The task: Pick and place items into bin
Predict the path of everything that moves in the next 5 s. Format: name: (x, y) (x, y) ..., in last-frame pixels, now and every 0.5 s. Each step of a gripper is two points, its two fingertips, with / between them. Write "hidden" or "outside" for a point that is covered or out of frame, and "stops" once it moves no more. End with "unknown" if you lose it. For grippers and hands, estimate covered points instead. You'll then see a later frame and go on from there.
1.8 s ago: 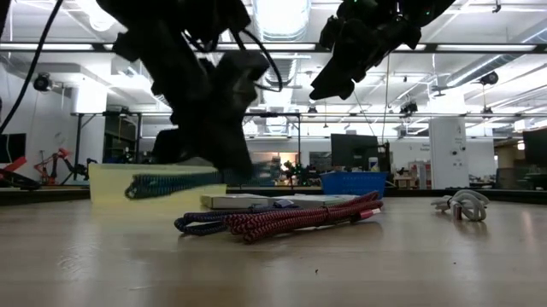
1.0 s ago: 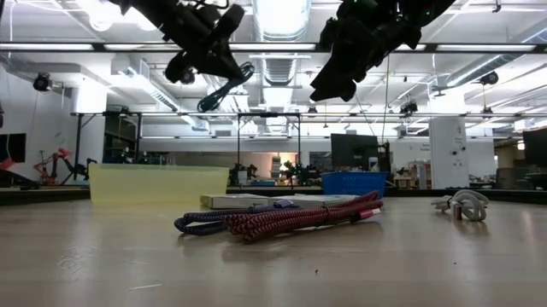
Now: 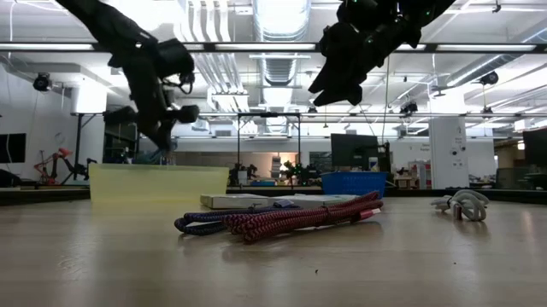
teal braided cable: (156, 159) (140, 171) hidden hidden hidden hidden hidden hidden hidden hidden hidden
robot's left gripper: (167, 147)/(168, 147) (151, 160)/(152, 160) (150, 160)/(151, 160) (164, 156)/(179, 153) (246, 49)/(247, 31) (253, 62)/(257, 41) (252, 50)/(259, 26) (286, 77)/(299, 54) (274, 148)/(289, 122) (256, 201)/(274, 182) (239, 220)/(251, 211)
robot's right gripper: (310, 92)/(313, 104) (310, 92)/(313, 104) (310, 92)/(313, 104) (310, 92)/(313, 104) (318, 100)/(320, 110) (333, 110)/(333, 120) (332, 111)/(332, 120) (335, 115)/(334, 124) (342, 125)/(340, 133) stops

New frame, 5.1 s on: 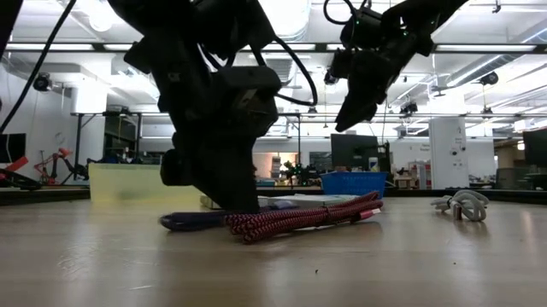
purple braided cable: (228, 215) (222, 194) (245, 80) (191, 109) (168, 141) (159, 157) (150, 173) hidden hidden hidden hidden
robot's left gripper: (238, 221)/(246, 215) (247, 185)/(247, 185) (258, 77)/(258, 77) (202, 105)/(202, 105) (170, 140)/(170, 140) (143, 168)/(143, 168) (147, 169)/(149, 170) (164, 161)/(172, 163) (259, 72)/(263, 58) (284, 66)/(291, 40) (335, 118)/(352, 90)

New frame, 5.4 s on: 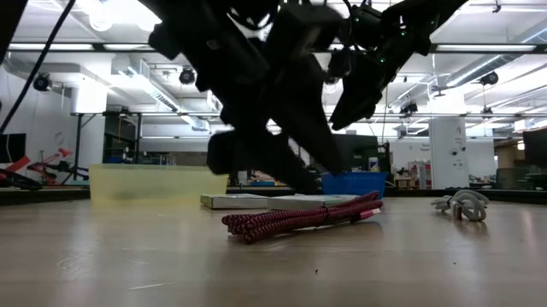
pink braided cable: (303, 217) (301, 217) (302, 215) (253, 140) (210, 95) (174, 108) (141, 159) (139, 183) hidden hidden hidden
robot's left gripper: (320, 170)/(340, 148) (317, 217)/(341, 200) (313, 228)/(315, 227) (291, 156)/(292, 154) (221, 81)/(222, 81) (185, 107)/(186, 107) (145, 154)/(145, 154) (147, 172)/(151, 174) (185, 132)/(193, 131) (196, 85)/(204, 81) (197, 92)/(204, 88)
robot's right gripper: (331, 122)/(332, 129) (331, 122)/(332, 129) (331, 122)/(332, 129) (331, 122)/(332, 129) (331, 122)/(332, 129) (328, 120)/(330, 128) (327, 121)/(332, 129) (326, 120)/(332, 130) (325, 116)/(330, 127) (370, 130)/(354, 134) (429, 159)/(401, 163)

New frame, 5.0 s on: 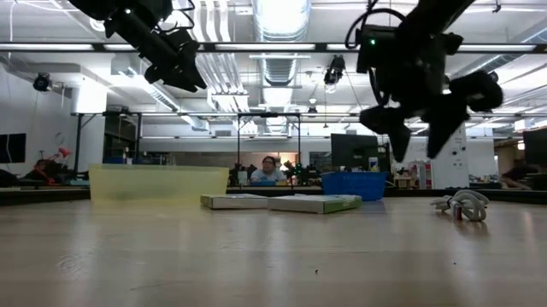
white coiled cable: (462, 205) (462, 205) (462, 205) (418, 189) (374, 174) (348, 131) (323, 88) (297, 44) (297, 46) (269, 73) (234, 106)
robot's left gripper: (197, 92)/(204, 88) (197, 92)/(204, 88) (197, 92)/(204, 88) (197, 92)/(204, 88) (197, 92)/(205, 87) (211, 84)/(216, 76) (255, 42)/(252, 29) (287, 42)/(285, 30) (296, 40)/(293, 28) (297, 40)/(297, 40) (269, 92)/(269, 91)
robot's right gripper: (429, 159)/(401, 163) (458, 178)/(421, 180) (461, 201)/(421, 196) (481, 214)/(452, 212) (397, 188)/(396, 188) (303, 101)/(303, 101) (295, 52)/(295, 53) (294, 57)/(294, 57) (294, 59)/(294, 60) (294, 59)/(294, 62) (295, 92)/(297, 100)

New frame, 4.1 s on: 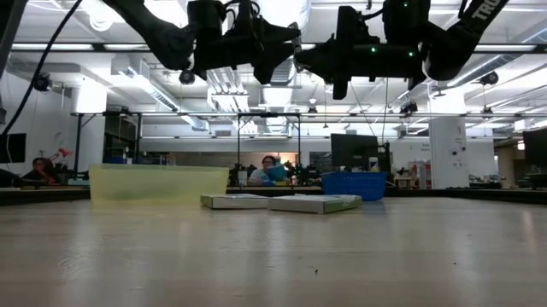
white coiled cable: (297, 46) (262, 79) (226, 113) (191, 146) hidden hidden hidden hidden hidden hidden hidden
robot's left gripper: (297, 44)/(295, 32) (295, 43)/(295, 42) (253, 115)/(253, 114) (204, 141)/(205, 140) (199, 142)/(207, 138) (205, 128)/(213, 121) stops
robot's right gripper: (294, 59)/(294, 60) (293, 63)/(294, 68) (295, 91)/(297, 100) (295, 92)/(296, 99) (295, 92)/(296, 99) (296, 103)/(294, 108) (328, 152)/(318, 151) (336, 185)/(324, 181) (295, 176)/(286, 173) (305, 197)/(293, 193) (315, 210)/(298, 206)

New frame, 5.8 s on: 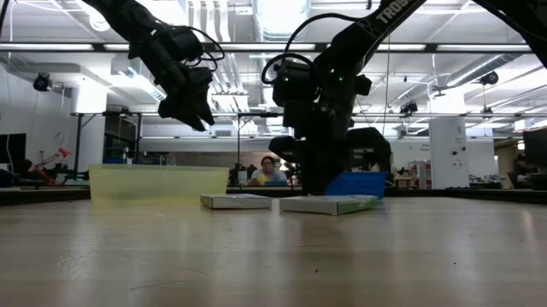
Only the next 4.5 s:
green and white box: (329, 205) (317, 181) (304, 158) (313, 156) (328, 158) (347, 162) (352, 163) (354, 177) (356, 183) (356, 183)
robot's right gripper: (317, 209)/(316, 209) (302, 177)/(301, 177) (299, 159)/(299, 159) (308, 153)/(308, 153) (330, 153)/(331, 153) (361, 158)/(361, 158) (360, 158)/(361, 158) (356, 159)/(362, 158) (313, 149)/(321, 149) (253, 97)/(252, 102)

